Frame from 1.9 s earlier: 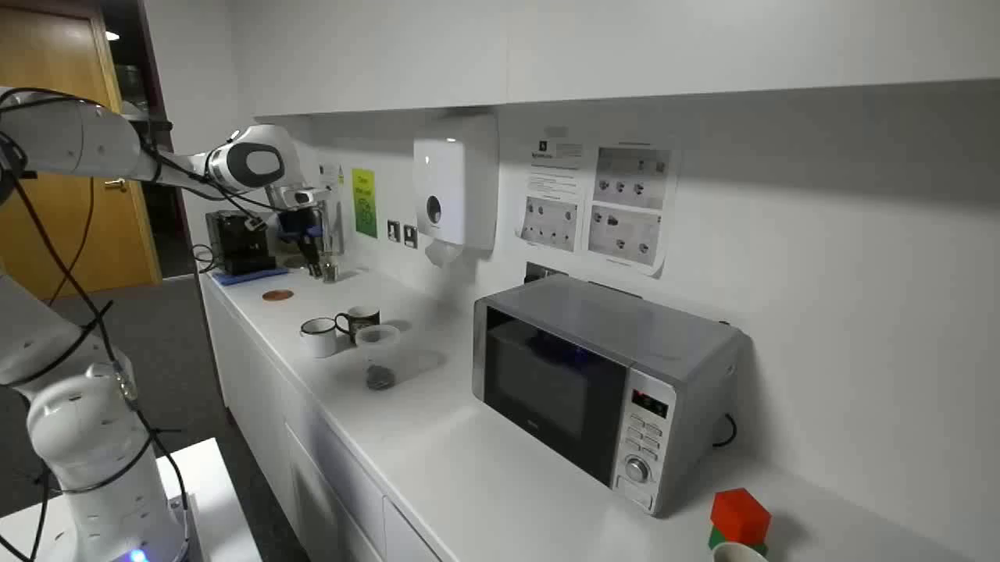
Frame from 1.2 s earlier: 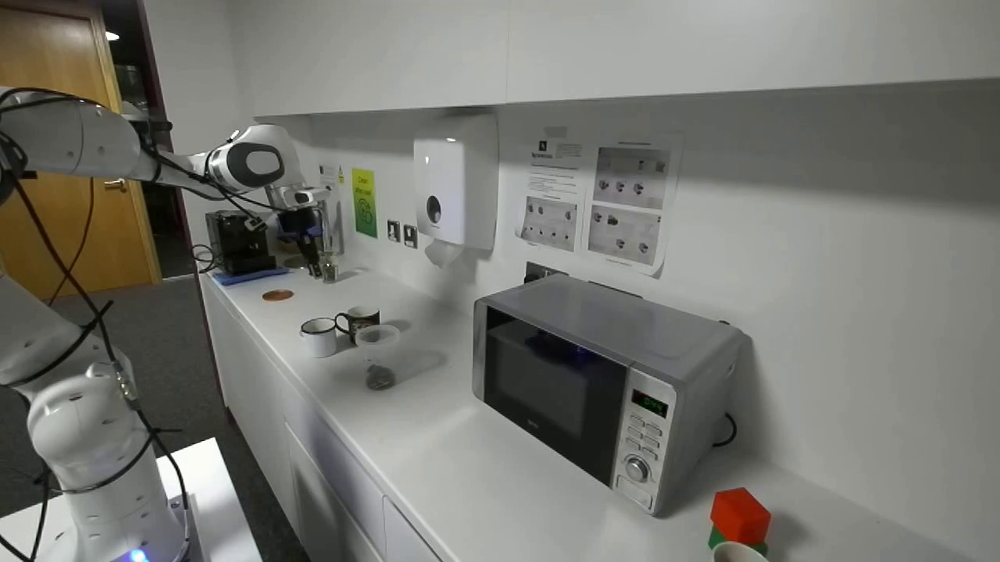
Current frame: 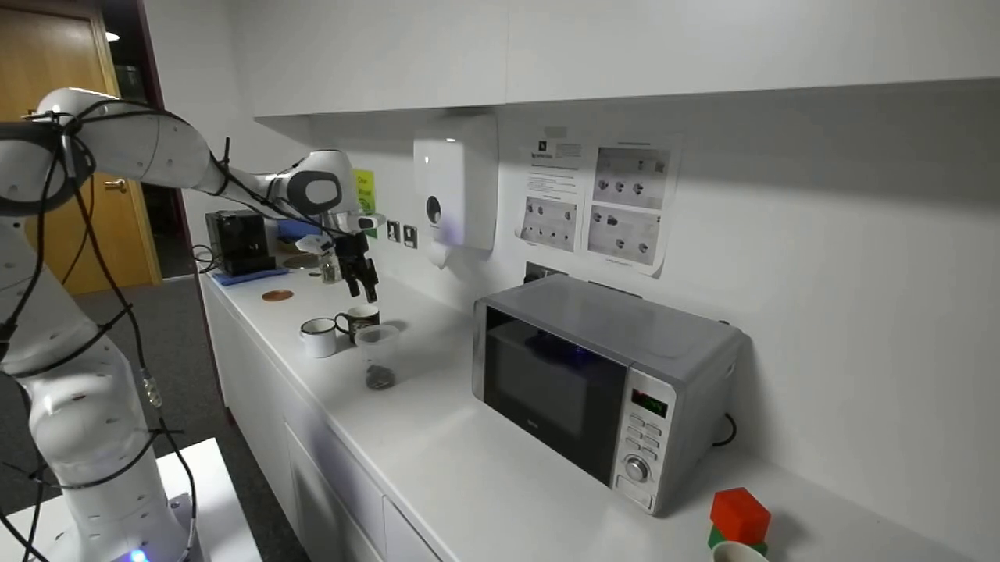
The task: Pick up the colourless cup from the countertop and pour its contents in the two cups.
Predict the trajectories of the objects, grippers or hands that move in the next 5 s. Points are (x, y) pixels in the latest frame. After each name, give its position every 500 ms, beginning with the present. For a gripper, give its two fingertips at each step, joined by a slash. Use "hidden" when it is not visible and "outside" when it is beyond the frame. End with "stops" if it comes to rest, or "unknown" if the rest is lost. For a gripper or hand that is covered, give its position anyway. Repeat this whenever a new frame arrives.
clear plastic cup: (378, 356) (378, 356) (378, 356) (378, 356) (378, 356) (378, 356) (377, 358) (370, 359) (355, 332) (337, 305) (333, 297)
gripper: (374, 302)/(358, 296) (376, 318)/(359, 308) (389, 317)/(373, 307) (399, 319)/(384, 308) (397, 343)/(384, 330) (394, 361)/(383, 346) (385, 368)/(378, 359) (375, 362)/(374, 361) (362, 336)/(361, 335) (336, 298)/(336, 297) (333, 295)/(333, 294)

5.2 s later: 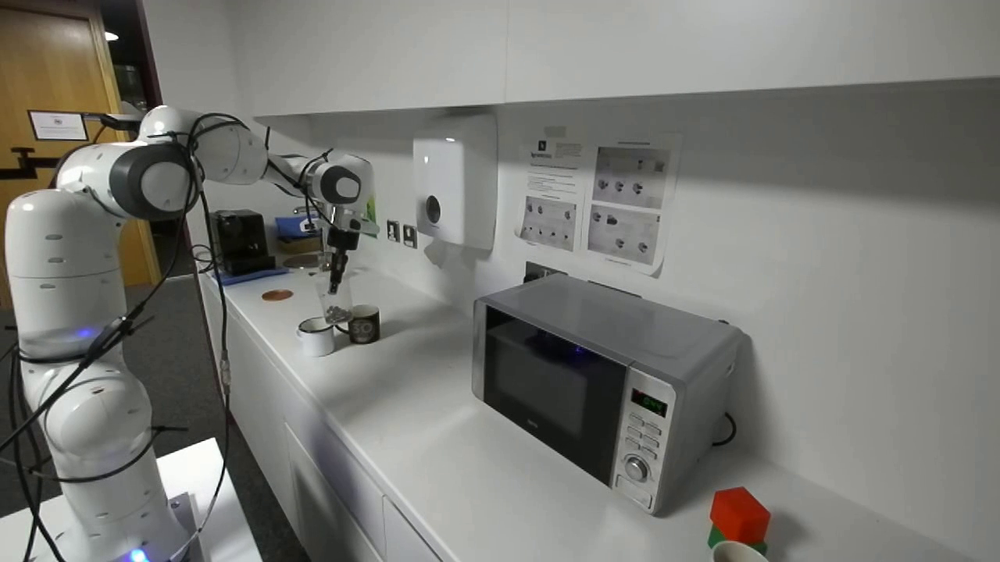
gripper: (334, 296)/(334, 295) (333, 296)/(333, 295) (333, 295)/(333, 295) (340, 295)/(340, 295) (344, 290)/(345, 290) (337, 305)/(337, 304) (321, 302)/(322, 302) (307, 301)/(309, 301) (311, 304)/(312, 304) (315, 307)/(318, 307) (319, 304)/(321, 304)

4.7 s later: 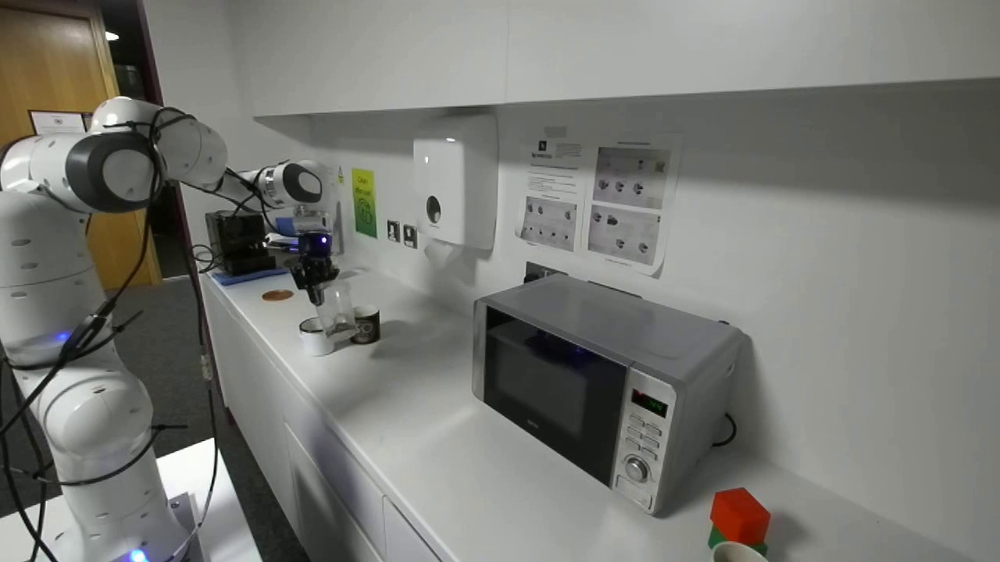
clear plastic cup: (334, 311) (331, 308) (327, 305) (325, 303) (325, 303) (325, 303) (325, 304) (323, 309) (321, 313) (316, 317) (312, 320)
gripper: (318, 306)/(320, 306) (316, 302)/(318, 302) (309, 300)/(311, 300) (308, 300)/(311, 300) (308, 300)/(311, 300) (308, 300)/(311, 300) (308, 301)/(311, 301) (308, 307)/(311, 307) (303, 309)/(306, 310) (298, 316)/(300, 315) (293, 319)/(296, 319)

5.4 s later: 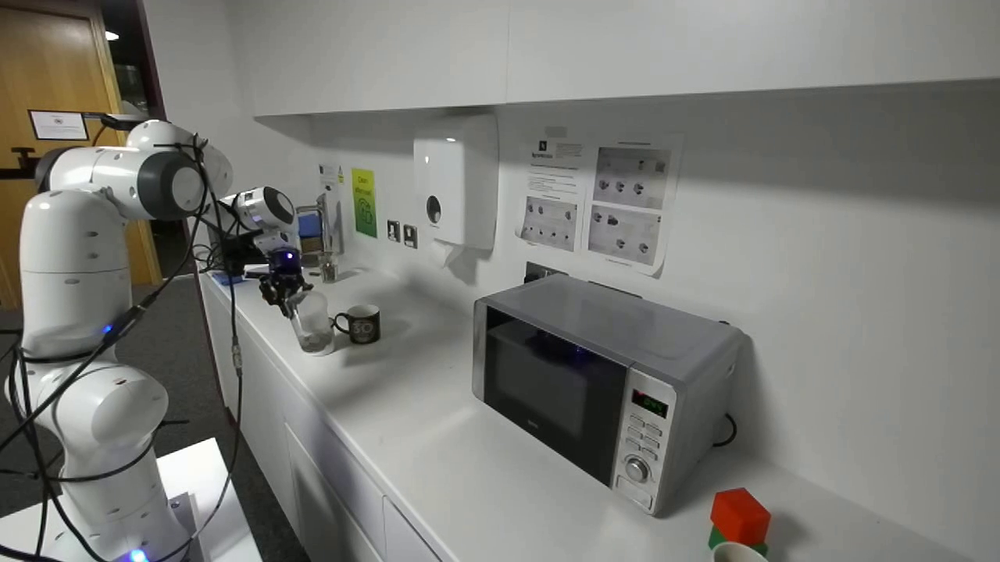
clear plastic cup: (311, 320) (310, 314) (312, 309) (314, 308) (313, 308) (312, 306) (313, 302) (315, 298) stops
gripper: (291, 318)/(294, 318) (291, 313)/(294, 313) (294, 308)/(297, 308) (296, 308)/(299, 308) (295, 309)/(298, 309) (294, 308)/(297, 307) (294, 305)/(297, 304) (296, 303)/(299, 302) stops

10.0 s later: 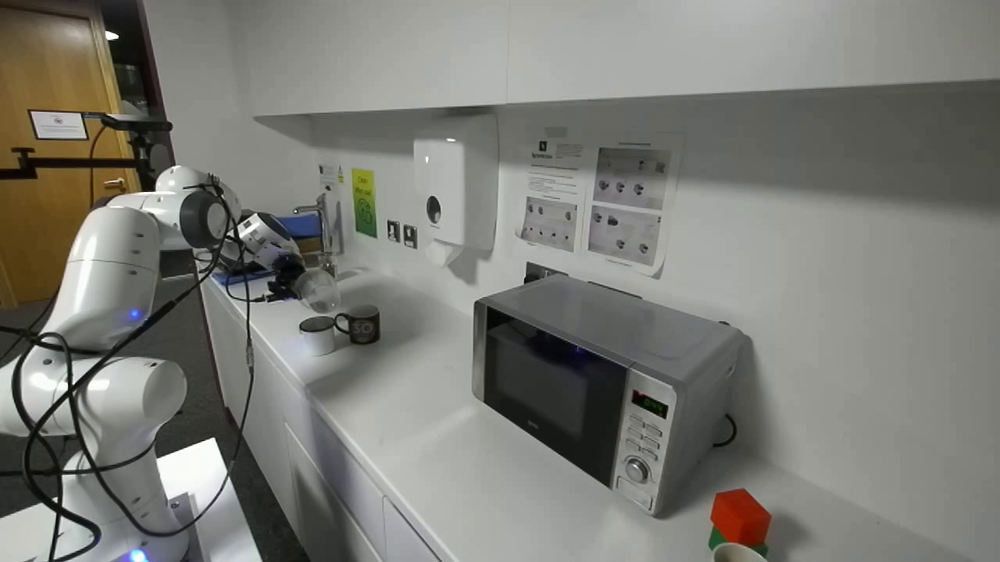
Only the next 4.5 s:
clear plastic cup: (317, 290) (316, 293) (316, 298) (317, 302) (318, 305) (320, 308) (320, 311) (321, 311) (321, 302) (322, 297)

